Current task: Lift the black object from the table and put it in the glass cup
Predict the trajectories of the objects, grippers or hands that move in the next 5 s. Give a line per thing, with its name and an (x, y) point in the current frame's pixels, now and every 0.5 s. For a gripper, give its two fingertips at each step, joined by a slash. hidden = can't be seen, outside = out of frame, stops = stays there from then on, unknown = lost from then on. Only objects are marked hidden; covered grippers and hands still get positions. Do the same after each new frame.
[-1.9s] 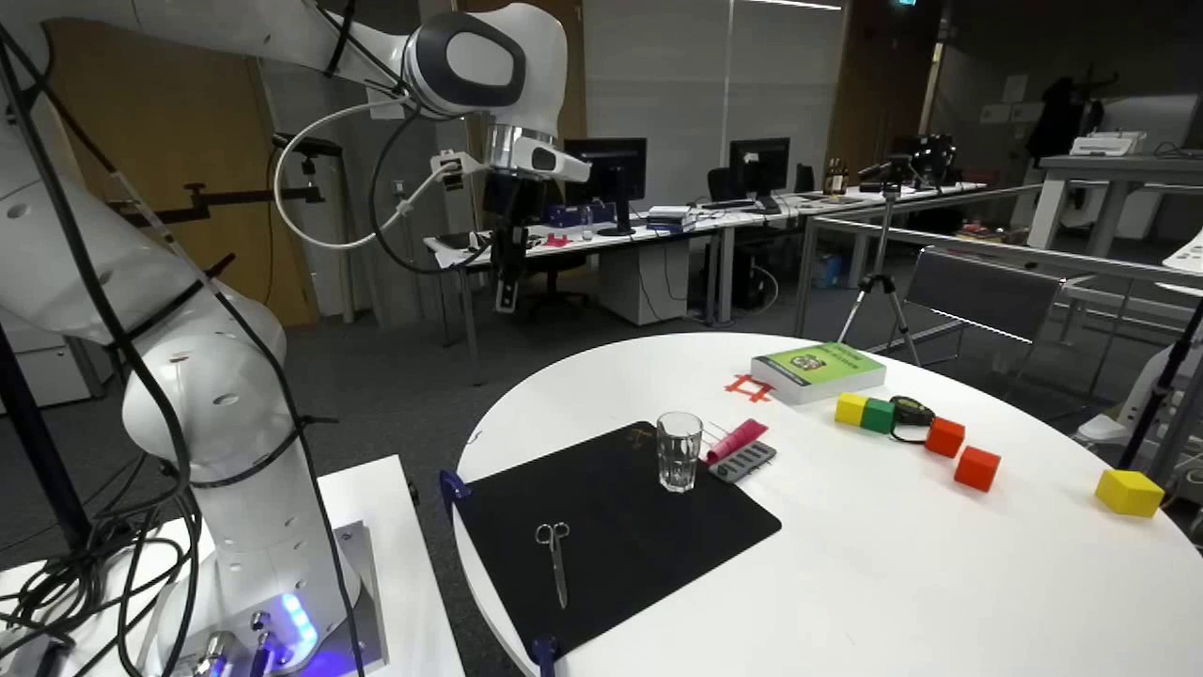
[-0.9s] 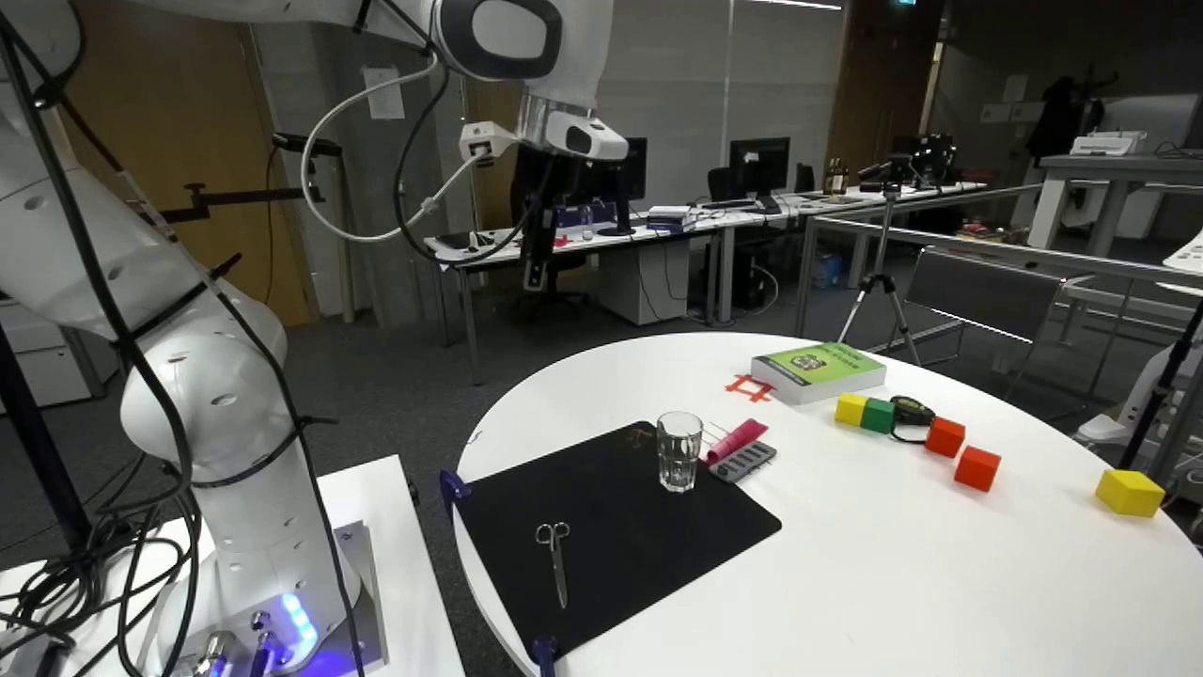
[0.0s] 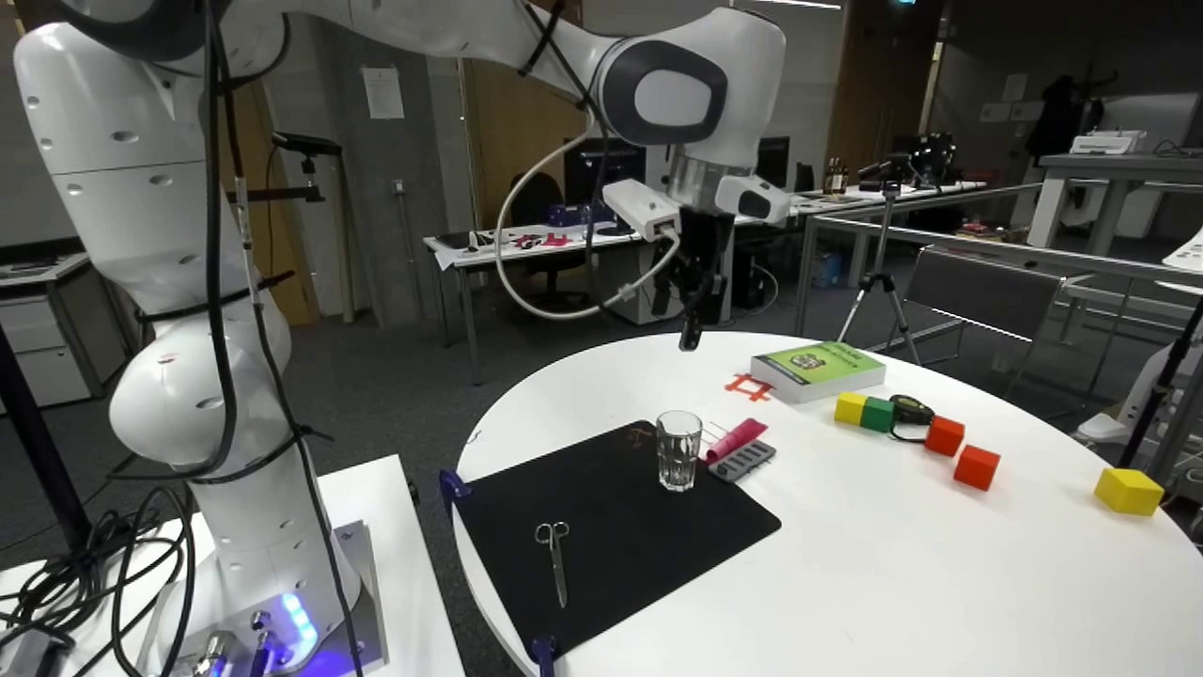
gripper: (688, 353)/(660, 320) (688, 364)/(656, 330) (710, 377)/(683, 335) (748, 375)/(713, 336) (762, 383)/(727, 345) (762, 384)/(728, 347) (759, 411)/(725, 374) (775, 413)/(747, 372) (789, 442)/(762, 398) (777, 465)/(752, 421) (777, 469)/(751, 425)

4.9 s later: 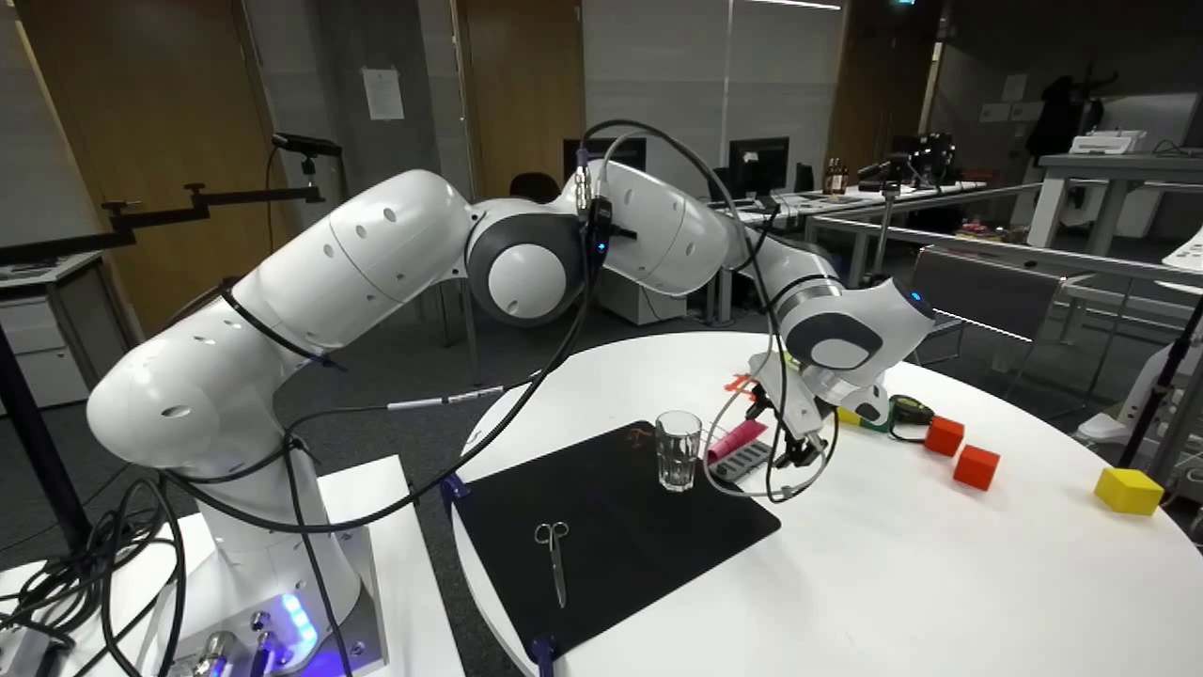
gripper: (775, 467)/(750, 424) (771, 469)/(748, 425) (758, 471)/(735, 427) (751, 475)/(727, 432) (750, 477)/(726, 434) (755, 481)/(730, 438) (756, 480)/(731, 438) (751, 481)/(726, 439) (745, 484)/(720, 442) (743, 484)/(718, 443) (733, 474)/(715, 445)

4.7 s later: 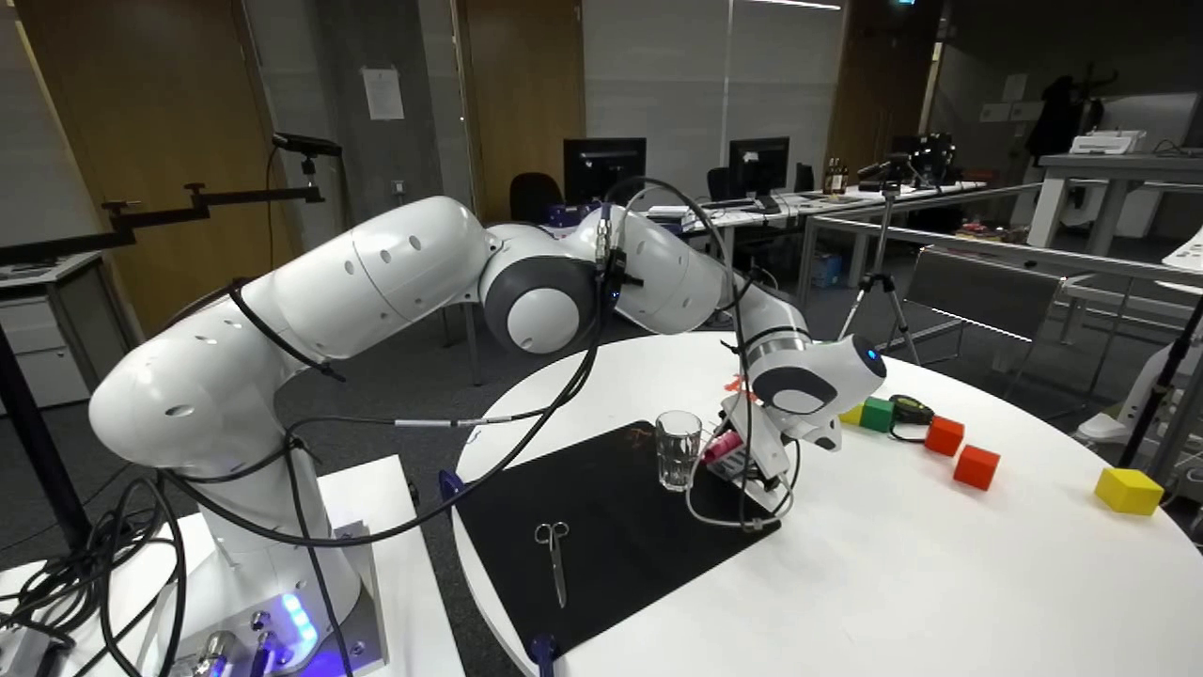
black remote control: (735, 457) (730, 449) (736, 440) (752, 425) (779, 409) (790, 394) (775, 385) (752, 382) (737, 383) (730, 389) (723, 394)
gripper: (741, 481)/(716, 440) (731, 467)/(716, 442) (729, 461)/(715, 438) (741, 442)/(727, 419) (791, 425)/(772, 404) (804, 404)/(784, 384) (782, 400)/(761, 381) (749, 404)/(727, 386) (717, 402)/(697, 383) (716, 408)/(694, 389) (721, 421)/(698, 403)

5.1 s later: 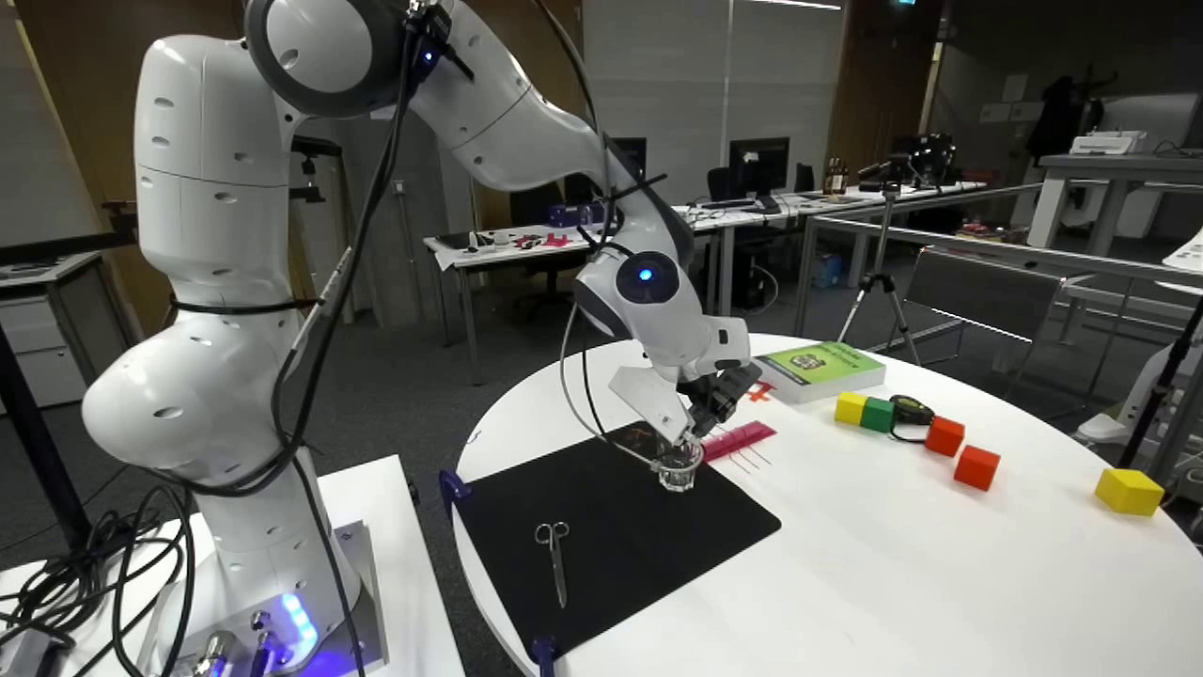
black remote control: (722, 395) (717, 396) (707, 389) (697, 386) (696, 388) (694, 391) (697, 407) stops
gripper: (721, 421)/(698, 403) (718, 419)/(695, 402) (708, 410)/(686, 394) (699, 410)/(677, 394) (692, 412)/(670, 397) (695, 414)/(672, 400) (705, 420)/(666, 400) (705, 420)/(664, 399) (703, 417)/(662, 394) (707, 414)/(670, 391) (696, 396)/(667, 368)

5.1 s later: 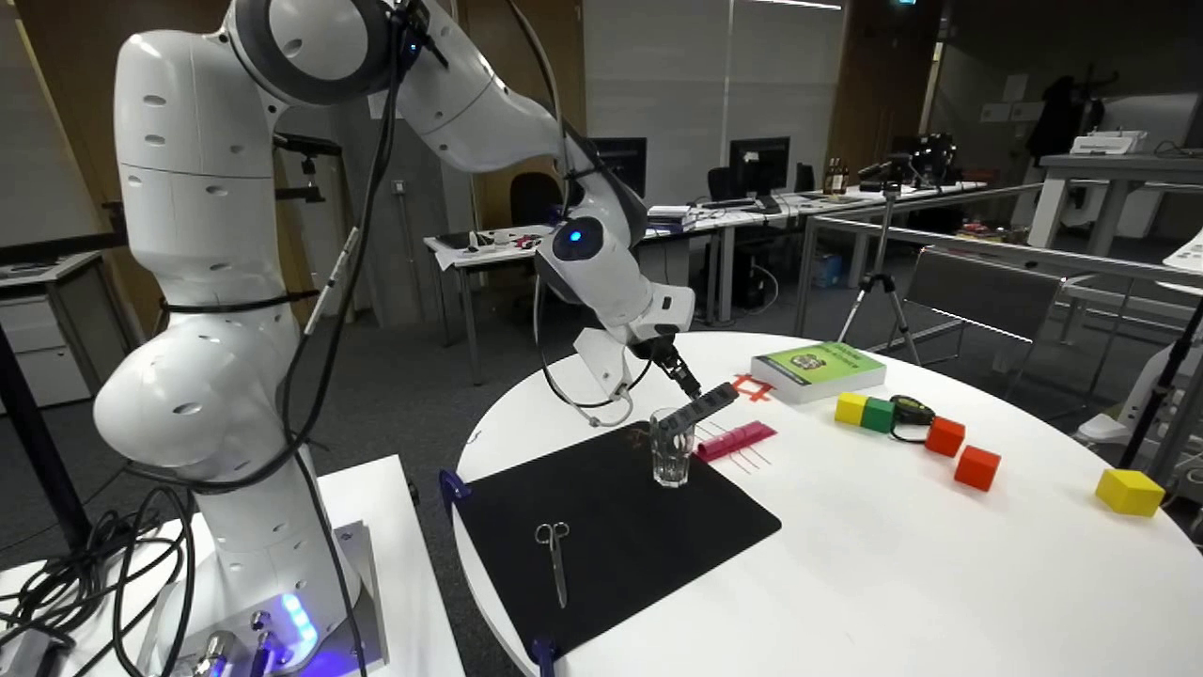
gripper: (696, 396)/(668, 367) (712, 395)/(689, 362) (736, 355)/(715, 322) (749, 314)/(729, 283) (766, 349)/(745, 320) (782, 380)/(761, 350) (783, 401)/(762, 372) (776, 419)/(754, 390) (772, 425)/(748, 398) (762, 430)/(738, 403) (757, 431)/(733, 404)

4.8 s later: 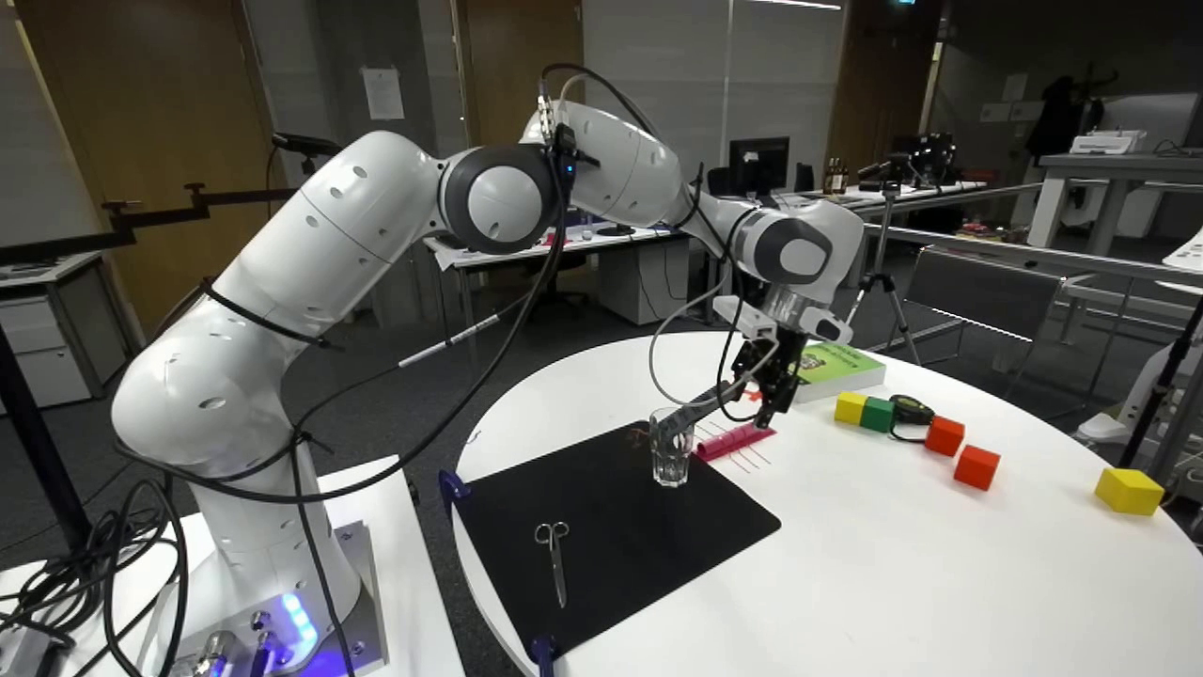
black remote control: (697, 410) (694, 410) (690, 412) (686, 414) (686, 414) (686, 414) (682, 424) stops
gripper: (758, 430)/(734, 404) (755, 431)/(731, 404) (754, 429)/(730, 403) (752, 423)/(726, 396) (750, 420)/(724, 393) (745, 421)/(719, 394) (742, 421)/(715, 394) (742, 421)/(715, 394) (750, 408)/(722, 382) (770, 378)/(739, 348) (748, 364)/(721, 325)

